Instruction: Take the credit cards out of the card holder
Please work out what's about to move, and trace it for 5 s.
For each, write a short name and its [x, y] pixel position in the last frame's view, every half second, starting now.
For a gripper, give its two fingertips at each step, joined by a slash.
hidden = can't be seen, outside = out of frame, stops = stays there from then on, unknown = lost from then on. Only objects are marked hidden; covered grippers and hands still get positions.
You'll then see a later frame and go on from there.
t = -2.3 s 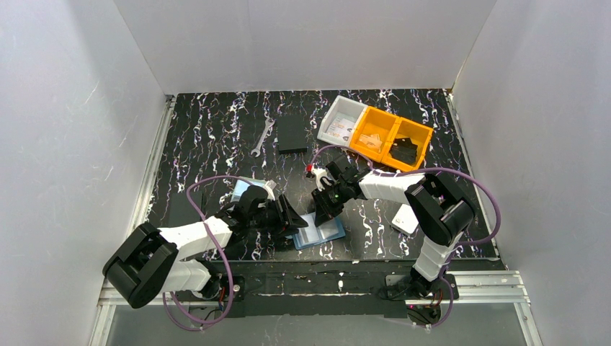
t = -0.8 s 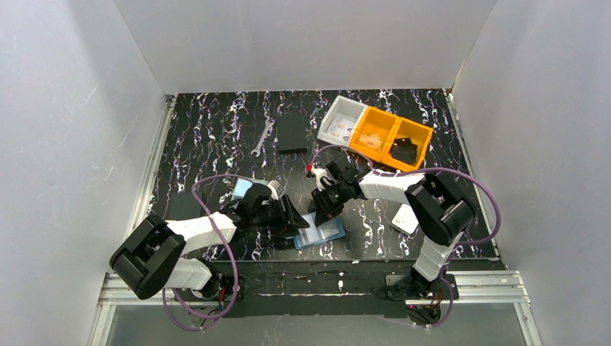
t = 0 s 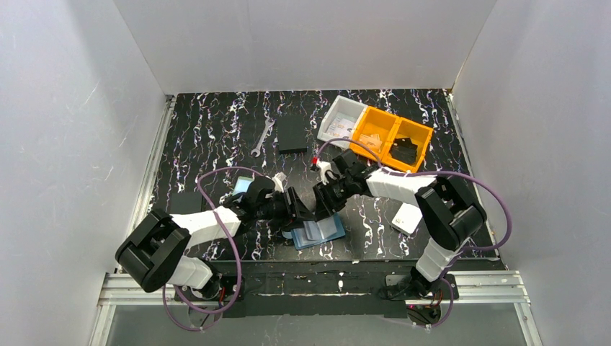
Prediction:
blue card holder: [317, 228] [317, 228] [317, 228] [317, 228] [317, 228] [317, 229] [313, 230] [315, 221] [317, 217] [316, 211] [316, 209]
silver credit card: [310, 229] [316, 228] [322, 226] [325, 226] [324, 226] [320, 227] [315, 228] [318, 221] [320, 215] [319, 210] [318, 206]
robot's left gripper: [307, 224]/[316, 218] [312, 219]/[320, 213] [316, 220]/[324, 214] [318, 219]/[326, 213] [318, 220]/[327, 213] [318, 217]/[327, 210] [307, 219]/[315, 212] [310, 219]/[318, 213] [313, 213]/[320, 207] [313, 206]/[317, 203] [315, 204]/[316, 203]
robot's right gripper: [314, 220]/[320, 215] [315, 219]/[323, 214] [314, 219]/[323, 214] [316, 218]/[325, 214] [316, 218]/[324, 214] [317, 218]/[320, 217] [322, 217]/[322, 217] [322, 209]/[322, 209] [322, 203]/[322, 203] [321, 199]/[321, 199] [322, 197]/[322, 197]

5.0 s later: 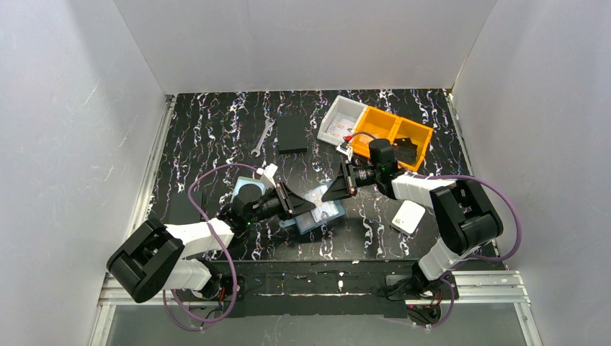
blue card holder: [316, 208] [320, 212] [324, 216] stops
silver credit card: [318, 205] [313, 209] [308, 213] [308, 206] [311, 193] [313, 183] [315, 180] [319, 165] [331, 141] [338, 131] [339, 130]
robot's left gripper: [314, 206]/[315, 205] [313, 207]/[314, 206] [303, 217]/[303, 217] [301, 213]/[301, 213] [304, 190]/[304, 190] [311, 184]/[311, 184] [313, 181]/[314, 182] [313, 179]/[313, 179] [287, 193]/[299, 199] [281, 214]/[296, 215] [279, 221]/[296, 220]
robot's right gripper: [321, 198]/[321, 198] [323, 200]/[323, 200] [328, 206]/[329, 206] [340, 198]/[348, 195] [337, 167]/[342, 149] [325, 183]/[324, 169] [322, 187]/[319, 179] [318, 181]/[318, 181] [329, 158]/[329, 158] [345, 136]/[345, 136] [347, 124]/[347, 124]

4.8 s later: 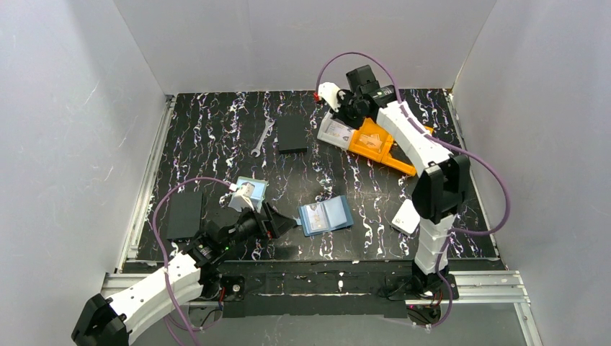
robot's left gripper: [279, 221]/[296, 220] [278, 223]/[295, 222] [276, 224]/[294, 223] [276, 224]/[294, 224] [276, 225]/[293, 224] [277, 221]/[295, 220] [279, 221]/[296, 217] [292, 217]/[308, 212] [305, 218]/[318, 213] [309, 217]/[318, 212] [297, 216]/[307, 213]
robot's right gripper: [346, 124]/[346, 124] [341, 126]/[341, 126] [341, 128]/[341, 128] [340, 132]/[340, 132] [341, 132]/[347, 119] [349, 113]/[361, 99] [340, 136]/[351, 121] [334, 193]/[339, 183] [331, 194]/[336, 191] [329, 197]/[332, 196] [328, 201]/[331, 199]

